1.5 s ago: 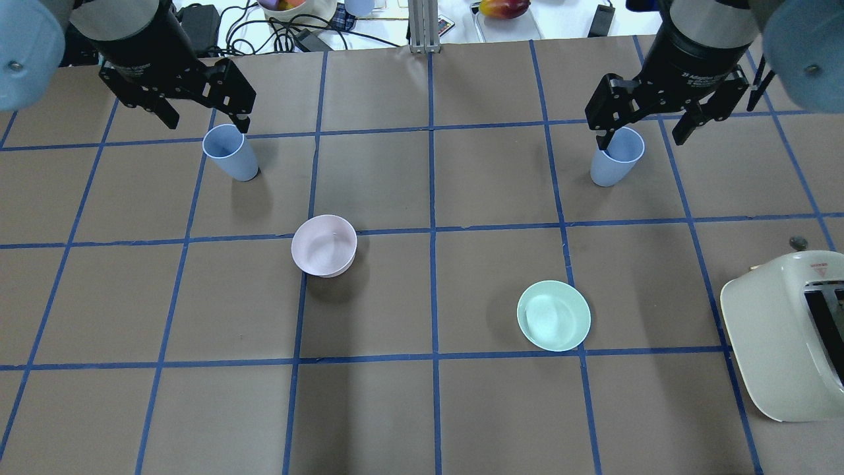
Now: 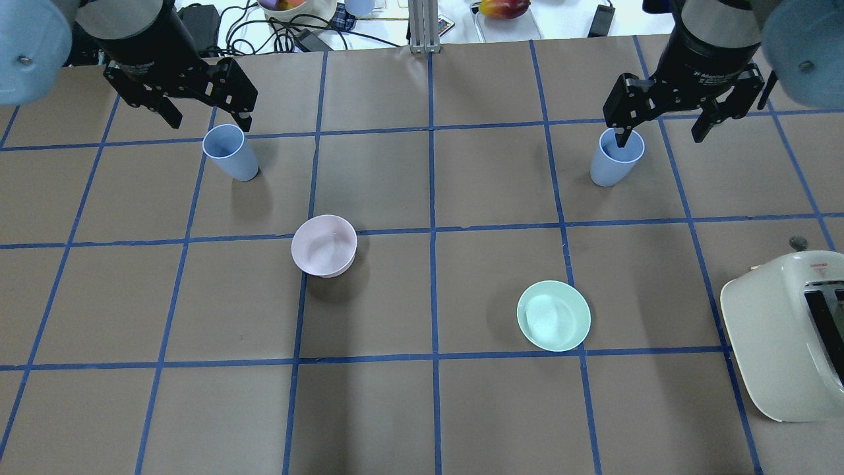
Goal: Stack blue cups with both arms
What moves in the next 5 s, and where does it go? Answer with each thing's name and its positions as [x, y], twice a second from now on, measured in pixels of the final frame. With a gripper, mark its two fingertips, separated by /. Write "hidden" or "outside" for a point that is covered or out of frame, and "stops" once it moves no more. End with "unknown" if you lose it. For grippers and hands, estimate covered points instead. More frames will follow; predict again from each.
blue cup: [231, 153] [231, 153] [231, 153] [231, 153] [273, 147] [326, 139] [393, 168] [415, 195] [427, 210] stops
blue cup: [616, 156] [616, 156] [616, 156] [616, 156] [621, 153] [626, 150] [629, 129] [613, 121] [575, 125] [511, 145] [447, 165]
robot's left gripper: [183, 123]/[247, 126] [223, 115]/[274, 120] [219, 134]/[264, 142] [234, 149]/[254, 153] [245, 136]/[247, 136] [328, 120]/[330, 120] [421, 164]/[423, 164] [438, 201]/[444, 201] [405, 188]/[451, 190] [313, 155]/[375, 157] [247, 146]/[310, 149]
robot's right gripper: [622, 141]/[692, 137] [650, 122]/[715, 123] [642, 121]/[697, 120] [628, 143]/[678, 141] [625, 159]/[660, 158] [643, 155]/[646, 155] [651, 124]/[654, 124] [635, 116]/[638, 116] [611, 118]/[614, 119] [520, 136]/[523, 136] [453, 165]/[456, 166]

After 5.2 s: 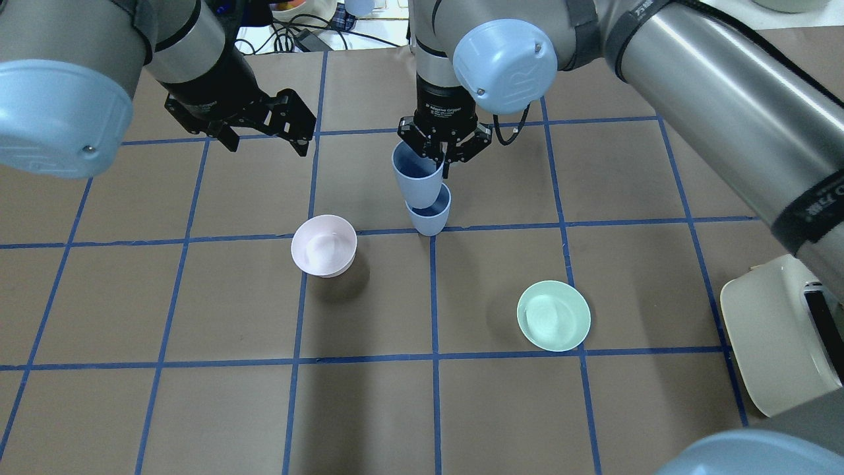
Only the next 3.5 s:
blue cup: [418, 174] [417, 184] [419, 190] [424, 191] stops
robot's right gripper: [443, 174]/[446, 174] [440, 184]/[443, 185] [441, 188]/[444, 189] [443, 187]/[447, 188] [441, 169]/[475, 173] [522, 112]/[584, 116] [594, 130]/[661, 129] [594, 145]/[663, 144]

